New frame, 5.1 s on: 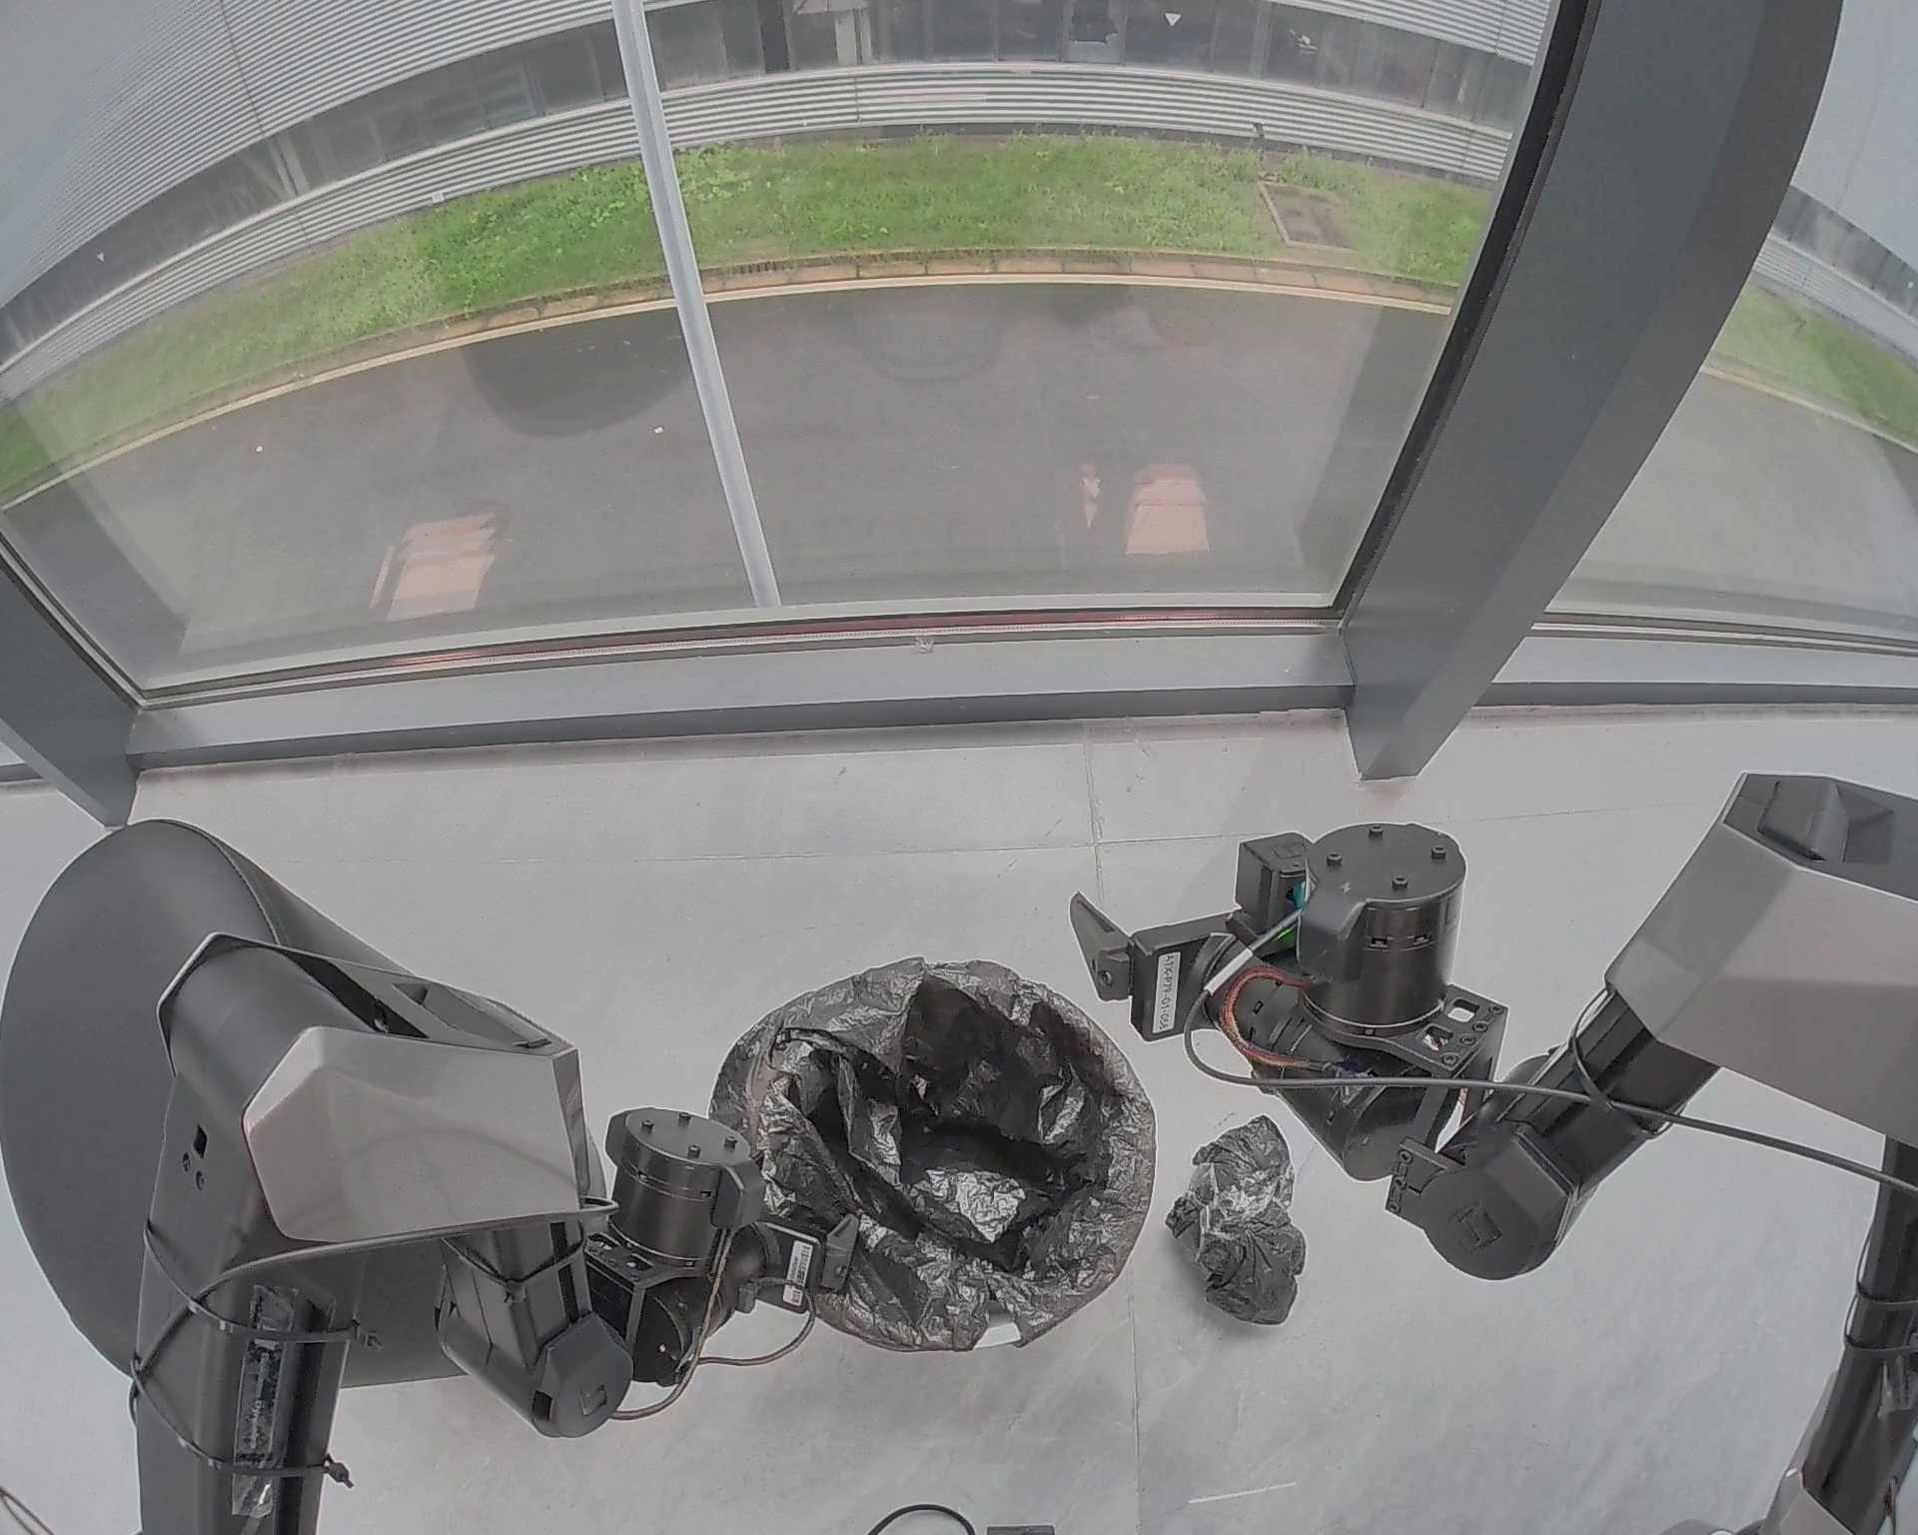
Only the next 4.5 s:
robot's left gripper: (712, 1183)/(847, 1230) (720, 1131)/(864, 1175) (728, 1069)/(880, 1109) (759, 988)/(906, 1015) (763, 1017)/(906, 1047) (761, 953)/(926, 992) (543, 853)/(748, 898) (195, 1043)/(361, 1118) outside/(111, 1222) (12, 1303)/(133, 1323)

